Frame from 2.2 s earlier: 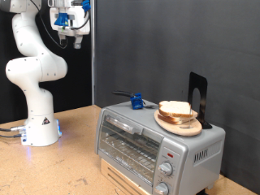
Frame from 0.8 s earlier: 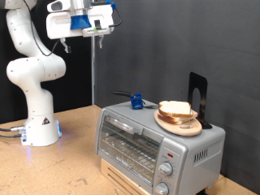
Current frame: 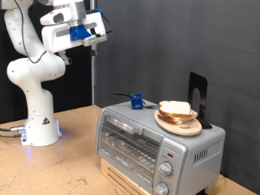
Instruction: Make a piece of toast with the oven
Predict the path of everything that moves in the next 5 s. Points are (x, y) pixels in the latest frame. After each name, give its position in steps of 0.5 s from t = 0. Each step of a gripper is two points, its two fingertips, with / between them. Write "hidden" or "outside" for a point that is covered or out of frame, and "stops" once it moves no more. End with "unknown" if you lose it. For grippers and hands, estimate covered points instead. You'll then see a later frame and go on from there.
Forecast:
glass toaster oven door: (128, 147) (128, 147) (128, 147) (128, 147) (128, 147) (126, 148) (123, 150) (119, 153) (117, 156) (114, 159) (110, 163)
gripper: (70, 63)/(92, 56) (76, 82)/(98, 75) (88, 96)/(111, 89) (93, 97)/(115, 87) (95, 110)/(116, 102) (93, 123)/(114, 115) (76, 129)/(99, 123) (66, 140)/(90, 134) (62, 143)/(87, 136) (55, 143)/(80, 138) (43, 149)/(70, 145)

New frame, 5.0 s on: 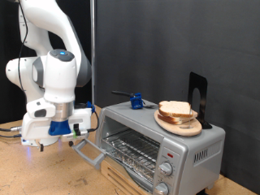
glass toaster oven door: (110, 163) (108, 170) (108, 171) (106, 175) (105, 179) (105, 182) (104, 185) stops
gripper: (43, 149)/(70, 145) (39, 161)/(66, 157) (38, 163)/(65, 158) (33, 170)/(61, 166) (30, 177)/(58, 174) (28, 183)/(56, 180) (38, 184)/(64, 180) (40, 182)/(66, 178) (40, 169)/(66, 163) (46, 161)/(71, 150) (45, 136)/(69, 122)

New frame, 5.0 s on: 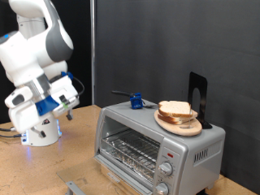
gripper: (45, 136)/(69, 122) (47, 125)/(71, 110) (77, 106)/(94, 88) (100, 87)/(113, 69) (110, 78)/(123, 65) (111, 73)/(122, 62) (116, 70)/(125, 62) (118, 68)/(121, 62) (127, 69)/(127, 62) (129, 79)/(129, 73) (132, 87)/(131, 82)

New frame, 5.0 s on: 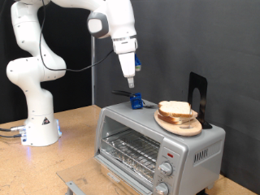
spatula with blue grip block: (138, 100) (138, 100) (138, 100) (138, 100) (138, 100) (138, 100) (138, 98) (139, 92) (136, 88) (122, 87) (107, 90)
gripper: (132, 87)/(131, 82) (133, 95)/(132, 90) (134, 100)/(134, 94) (134, 104)/(133, 97) (136, 106)/(135, 98) (136, 106)/(135, 99) (136, 104)/(136, 100) (134, 94)/(134, 90) (134, 92)/(135, 88) (115, 92)/(119, 88) (99, 96)/(105, 91)

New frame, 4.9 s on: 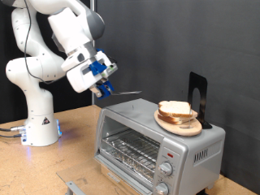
spatula with blue grip block: (109, 89) (104, 90) (110, 89) (113, 91) (112, 93) (112, 91) (116, 93) (121, 95) (126, 94) (127, 94) (127, 97)
gripper: (101, 95)/(107, 90) (96, 97)/(101, 92) (105, 92)/(109, 90) (107, 97)/(111, 93) (106, 100)/(108, 94) (107, 96)/(109, 90) (109, 99)/(112, 92) (115, 101)/(118, 94) (121, 100)/(123, 93) (121, 98)/(123, 92) (120, 102)/(123, 95)

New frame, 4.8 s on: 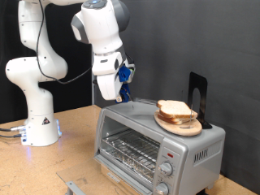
spatula with blue grip block: (126, 94) (128, 100) (130, 104) (135, 106) (140, 106) (145, 106) (148, 105) (152, 105) (152, 104) (151, 104) (152, 102)
slice of white bread: (175, 109) (175, 110) (175, 110) (176, 110) (177, 110) (179, 110) (179, 109) (180, 108) (180, 108) (179, 108) (180, 105)
gripper: (120, 99)/(123, 93) (121, 106)/(125, 98) (124, 110)/(127, 103) (129, 114)/(132, 107) (135, 112)/(137, 105) (140, 114)/(143, 107) (144, 115)/(146, 108) (147, 111)/(149, 104) stops

